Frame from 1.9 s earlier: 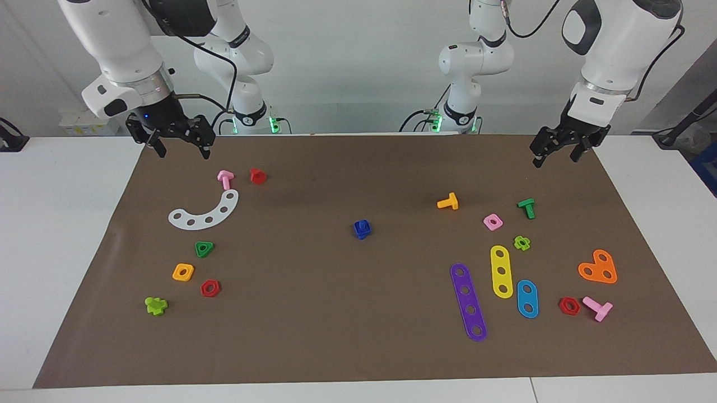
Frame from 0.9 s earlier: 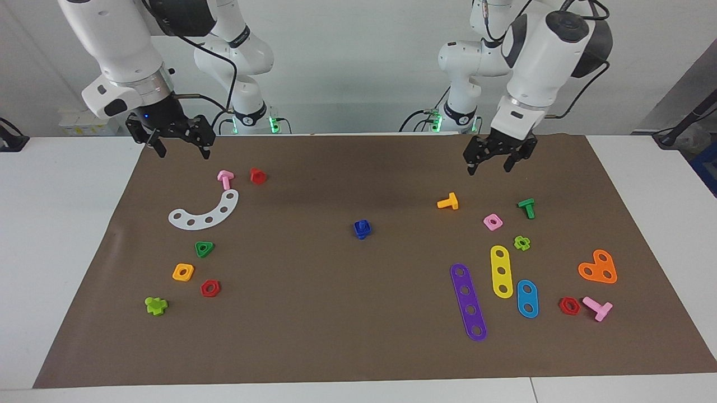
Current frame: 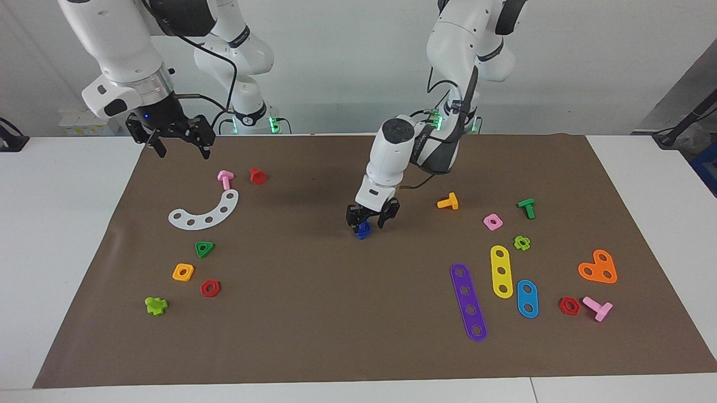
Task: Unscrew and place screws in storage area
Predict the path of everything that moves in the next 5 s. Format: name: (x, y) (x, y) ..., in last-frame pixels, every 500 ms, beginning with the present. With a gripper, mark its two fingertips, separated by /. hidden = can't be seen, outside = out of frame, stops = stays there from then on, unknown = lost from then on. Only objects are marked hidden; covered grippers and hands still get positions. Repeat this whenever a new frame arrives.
blue square nut: (362, 227) (362, 227) (362, 227) (363, 226) (367, 224) (423, 236) (449, 240) stops
robot's left gripper: (355, 231)/(378, 226) (353, 234)/(376, 231) (352, 233)/(371, 231) (355, 232)/(369, 230) (361, 230)/(376, 227) (414, 243)/(430, 240) (448, 241)/(464, 240) (444, 238)/(459, 239) (447, 236)/(477, 240) (518, 215)/(550, 215) (548, 168)/(581, 164)
robot's right gripper: (164, 154)/(205, 156) (164, 154)/(205, 156) (164, 154)/(205, 156) (164, 154)/(205, 156) (164, 154)/(205, 156) (164, 154)/(205, 156) (183, 158)/(223, 158) (268, 177)/(305, 178) (331, 205)/(363, 207) (355, 222)/(384, 223) (351, 229)/(377, 231)

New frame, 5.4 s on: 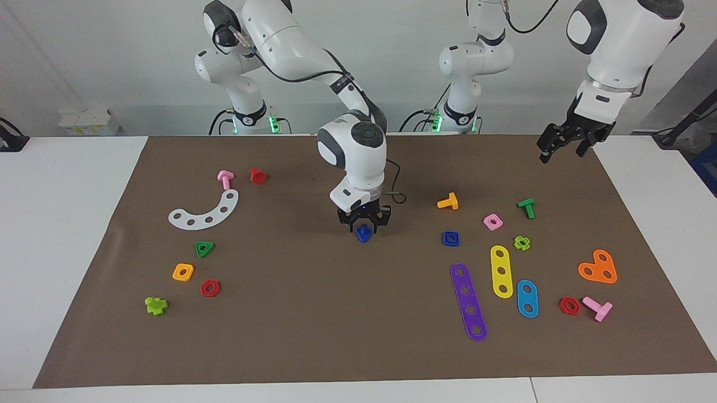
blue triangular-head screw: (364, 233) (364, 233) (325, 238) (282, 244) (262, 245) (245, 248) (239, 250) stops
robot's left gripper: (547, 160)/(580, 153) (545, 160)/(578, 153) (538, 160)/(572, 154) stops
robot's right gripper: (352, 230)/(374, 232) (360, 232)/(366, 232) (347, 236)/(353, 237) (279, 241)/(286, 242) (246, 243)/(252, 244) (230, 246)/(236, 247) (218, 245)/(242, 249) (187, 210)/(223, 216) (159, 170)/(200, 174) (164, 151)/(205, 155) (170, 152)/(210, 156)

